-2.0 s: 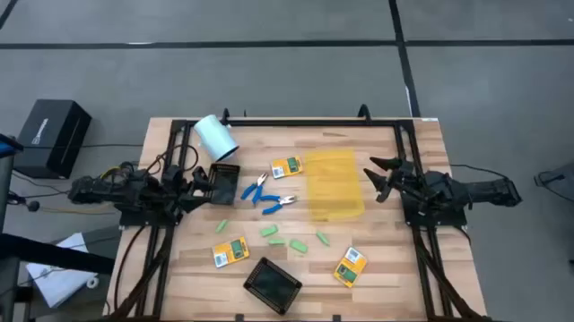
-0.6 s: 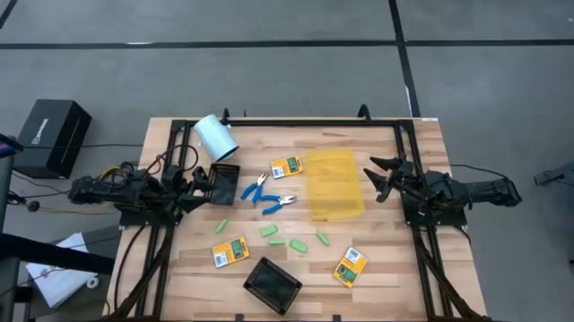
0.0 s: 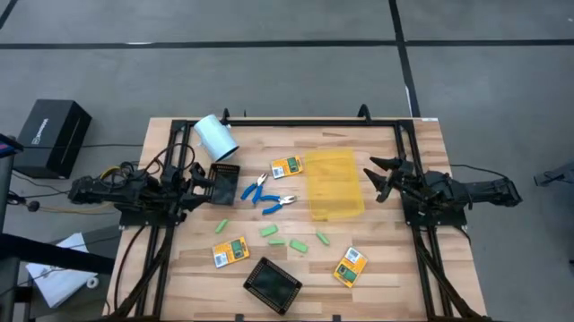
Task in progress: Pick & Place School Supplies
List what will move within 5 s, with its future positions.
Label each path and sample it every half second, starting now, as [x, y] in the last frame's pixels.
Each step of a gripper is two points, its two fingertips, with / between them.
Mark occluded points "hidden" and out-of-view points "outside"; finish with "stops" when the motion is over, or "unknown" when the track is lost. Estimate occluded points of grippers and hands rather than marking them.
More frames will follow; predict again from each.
robot's left gripper: [217, 184]/[212, 197] [210, 175]/[205, 187] [208, 159]/[206, 169] [203, 150]/[200, 157] [195, 139]/[189, 149] [240, 150]/[243, 159] [245, 175]/[248, 184] [250, 190]/[255, 198] [254, 189]/[259, 196] [253, 192]/[260, 198] [255, 195]/[261, 200]
robot's right gripper: [364, 168]/[370, 158] [364, 168]/[370, 158] [364, 166]/[372, 154] [381, 148]/[384, 142] [402, 133]/[396, 128] [390, 97]/[394, 86] [371, 84]/[382, 74] [368, 85]/[378, 74] stops

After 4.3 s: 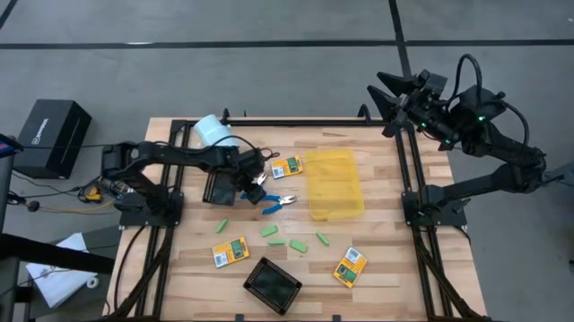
blue-handled pliers: [255, 188] [256, 188] [257, 188] [260, 186] [250, 172] [232, 173] [223, 182] [222, 184] [224, 183] [227, 186] [228, 187]
robot's left gripper: [253, 191]/[259, 196] [254, 194]/[260, 199] [255, 196]/[261, 200] [260, 198]/[261, 199] [258, 178]/[258, 179] [228, 187]/[229, 187] [219, 202]/[220, 202] [225, 191]/[226, 191] [227, 187]/[228, 187] [224, 186]/[232, 189] [223, 180]/[232, 184]

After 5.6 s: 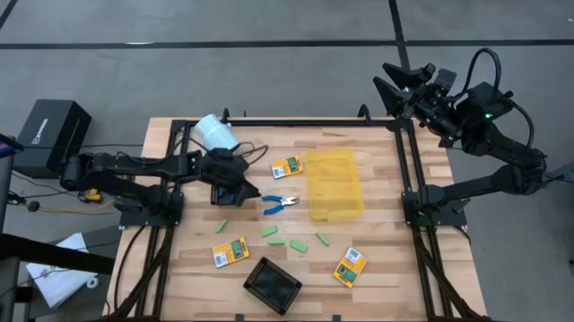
blue-handled pliers: [279, 203] [279, 203] [279, 203] [279, 203] [279, 203] [277, 200] [268, 184] [259, 169] [247, 173] [234, 183] [229, 184]
robot's left gripper: [258, 191]/[261, 196] [268, 195]/[270, 204] [267, 191]/[268, 201] [267, 186]/[268, 196] [267, 192]/[268, 201] [268, 193]/[269, 199] [271, 196]/[271, 197] [262, 161]/[263, 162] [233, 178]/[234, 178] [224, 190]/[225, 190] [217, 192]/[218, 192]

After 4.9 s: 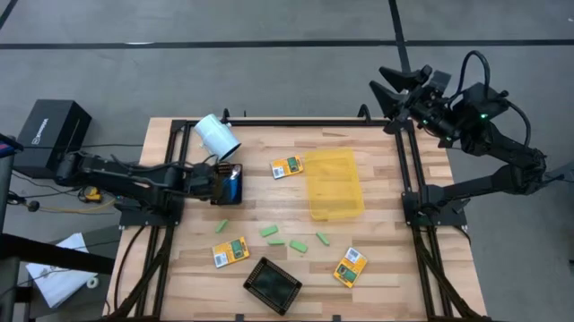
robot's left gripper: [219, 191]/[220, 191] [214, 195]/[215, 195] [216, 195]/[223, 195] [231, 168]/[236, 169] [241, 170]/[240, 173] [245, 163]/[245, 167] [251, 163]/[251, 166] stops
robot's right gripper: [369, 83]/[378, 70] [369, 83]/[378, 70] [369, 83]/[378, 70] [373, 80]/[380, 67] [334, 117]/[338, 105] [318, 113]/[326, 106] [312, 107]/[319, 101] [311, 115]/[318, 112] [309, 133]/[314, 131] [305, 146]/[310, 143] [299, 152]/[304, 149]

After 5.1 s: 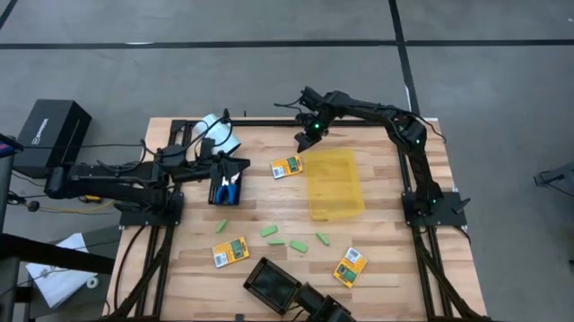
yellow and green packet: [286, 167] [286, 167] [286, 167] [286, 167] [286, 167] [286, 167] [286, 167] [286, 168] [282, 172] [274, 175] [264, 177]
robot's left gripper: [250, 161]/[250, 163] [250, 161]/[250, 163] [250, 161]/[250, 163] [251, 162]/[250, 164] [258, 169]/[259, 171] [273, 157]/[276, 159] [294, 156]/[296, 157] [292, 169]/[293, 170] [280, 183]/[280, 183] [272, 184]/[272, 184] [258, 182]/[258, 182]
robot's right gripper: [298, 152]/[302, 150] [295, 153]/[300, 151] [293, 154]/[298, 152] [291, 158]/[296, 156] [294, 152]/[300, 152] [282, 128]/[285, 129] [283, 110]/[286, 111] [283, 110]/[286, 112] [283, 110]/[285, 112] [286, 101]/[287, 102] [282, 97]/[283, 99]

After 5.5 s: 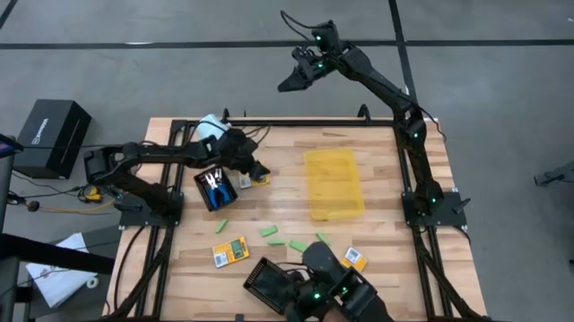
robot's left gripper: [267, 169]/[269, 171] [260, 160]/[264, 162] [269, 156]/[272, 159] [263, 165]/[266, 167] [268, 162]/[270, 165] [270, 163]/[270, 168] [273, 161]/[272, 166] [267, 167]/[266, 172] [268, 162]/[267, 168] [266, 168]/[265, 173] [268, 170]/[267, 174]
robot's right gripper: [280, 88]/[280, 90] [286, 120]/[289, 119] [284, 118]/[288, 118] [284, 120]/[287, 120] [284, 117]/[286, 117] [286, 113]/[288, 114] [285, 115]/[287, 116] [284, 113]/[285, 114] stops

